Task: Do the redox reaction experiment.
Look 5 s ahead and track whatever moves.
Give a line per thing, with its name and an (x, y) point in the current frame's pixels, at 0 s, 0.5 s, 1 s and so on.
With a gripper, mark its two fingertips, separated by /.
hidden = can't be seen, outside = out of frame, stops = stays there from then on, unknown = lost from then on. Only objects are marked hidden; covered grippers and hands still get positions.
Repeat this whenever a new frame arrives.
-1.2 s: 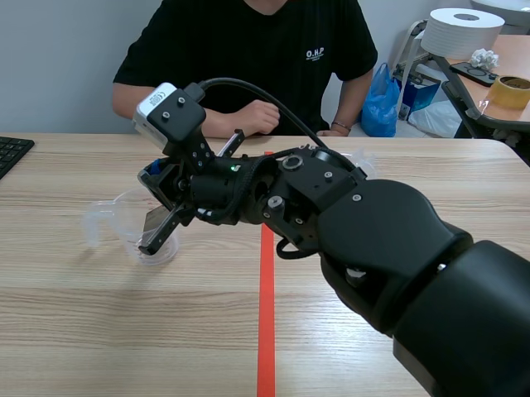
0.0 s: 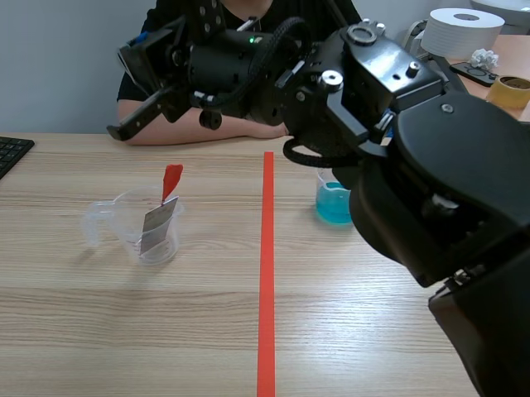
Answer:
metal plate with red clip: (160, 217) (160, 217) (160, 217) (160, 217) (160, 217) (160, 217) (160, 217) (165, 212) (166, 197) (167, 155) (171, 98)
robot's right gripper: (123, 51)/(123, 50) outside outside (215, 34)/outside (239, 101)/(296, 49) (223, 179)/(270, 130) (175, 182)/(212, 129) (164, 172)/(185, 142) (175, 158)/(176, 157) (160, 107)/(161, 106) (141, 18)/(143, 17)

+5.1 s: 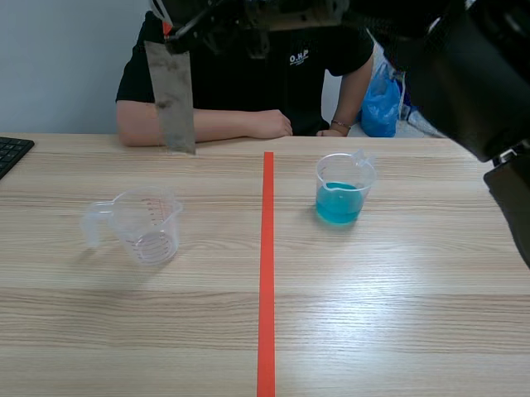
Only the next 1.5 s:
metal plate with red clip: (171, 87) (256, 46) (312, 41) (349, 60)

